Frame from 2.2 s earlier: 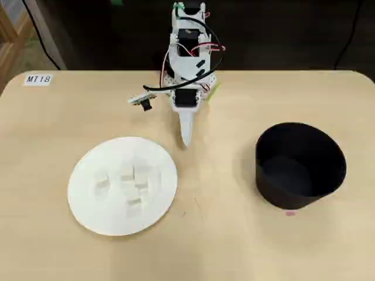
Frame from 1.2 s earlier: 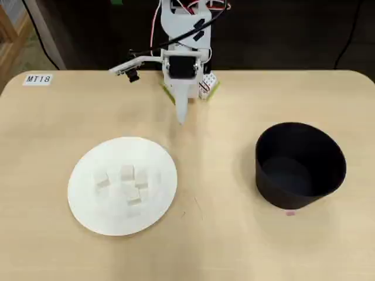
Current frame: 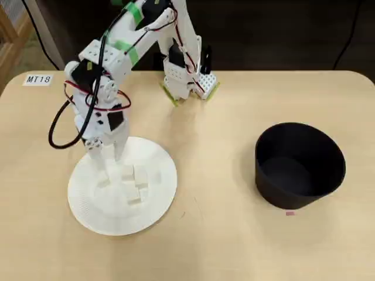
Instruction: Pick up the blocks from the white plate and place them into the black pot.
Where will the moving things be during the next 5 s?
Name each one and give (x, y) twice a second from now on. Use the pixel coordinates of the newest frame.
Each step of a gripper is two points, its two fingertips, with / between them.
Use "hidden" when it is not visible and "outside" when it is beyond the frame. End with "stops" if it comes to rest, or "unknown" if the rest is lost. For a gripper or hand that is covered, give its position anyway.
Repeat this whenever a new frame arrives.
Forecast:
white cube: (102, 179) (102, 179) (102, 179) (101, 180) (117, 187) (204, 169) (291, 151) (308, 188) (300, 189) stops
gripper: (114, 160)/(105, 163) (114, 168)/(88, 180) (107, 182)/(88, 191) (105, 181)/(96, 186) (113, 196)/(103, 201) (301, 142)/(309, 145) (311, 147)/(319, 149) (308, 148)/(318, 150) (173, 146)/(173, 146) (135, 150)/(135, 150) (125, 152)/(124, 169)

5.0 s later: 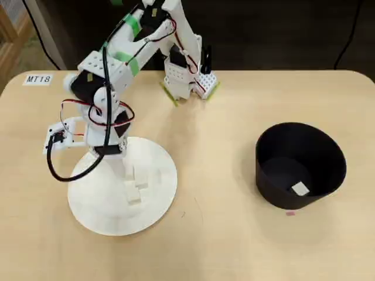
white cube: (128, 173) (128, 173) (128, 173) (137, 161) (145, 148) (211, 140) (303, 148) (303, 166) (298, 177) stops
gripper: (125, 152)/(124, 169) (124, 147)/(121, 171) (135, 149)/(135, 174) (134, 154)/(133, 168) (116, 160)/(113, 168) (240, 138)/(243, 141) (298, 154)/(307, 157) (303, 156)/(343, 168) (203, 158)/(203, 158) (144, 153)/(144, 153) (133, 173)/(135, 188)

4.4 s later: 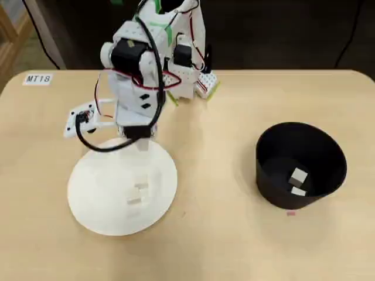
white cube: (134, 196) (134, 196) (134, 196) (134, 195) (132, 193) (167, 182) (243, 162) (294, 160) (296, 162) (272, 171) (272, 171)
white cube: (141, 181) (141, 181) (141, 181) (142, 178) (145, 170) stops
gripper: (145, 149)/(145, 149) (136, 173)/(137, 178) (128, 174)/(129, 199) (130, 182)/(133, 208) (130, 190)/(130, 199) (109, 177)/(105, 185) (307, 134)/(315, 139) (316, 151)/(325, 154) (295, 156)/(319, 165) (231, 158)/(231, 158) (165, 146)/(165, 146)

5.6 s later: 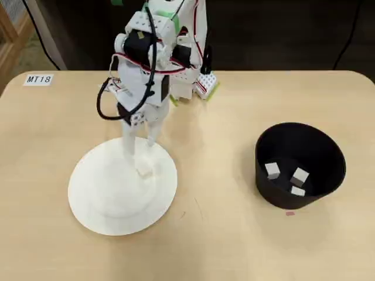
white cube: (298, 193) (298, 193) (298, 193) (298, 193) (298, 193) (298, 193) (298, 193) (298, 193) (298, 193) (285, 188) (274, 184)
white cube: (300, 177) (300, 177) (300, 177) (300, 177) (300, 177) (300, 177) (300, 177) (300, 177) (300, 177) (300, 171) (301, 167)
white cube: (145, 170) (145, 170) (145, 170) (145, 170) (143, 174) (119, 182) (191, 166) (271, 137) (315, 122) (311, 158) (310, 183)
gripper: (147, 147)/(133, 153) (149, 147)/(126, 162) (150, 159)/(128, 178) (149, 168)/(131, 183) (146, 175)/(138, 181) (113, 188)/(104, 191) (170, 176)/(168, 176) (306, 125)/(315, 122) (315, 126)/(323, 123) (311, 138)/(331, 131) (254, 160)/(254, 160)

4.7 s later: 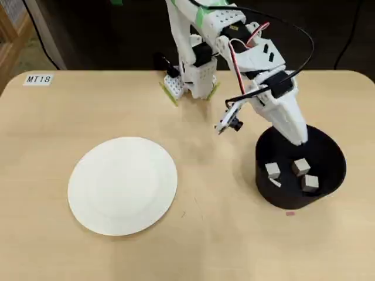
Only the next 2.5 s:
gripper: (301, 145)/(307, 143) (211, 161)/(211, 161) (198, 145)/(198, 145) (198, 143)/(198, 143) (196, 146)/(196, 146) (196, 146)/(196, 146)

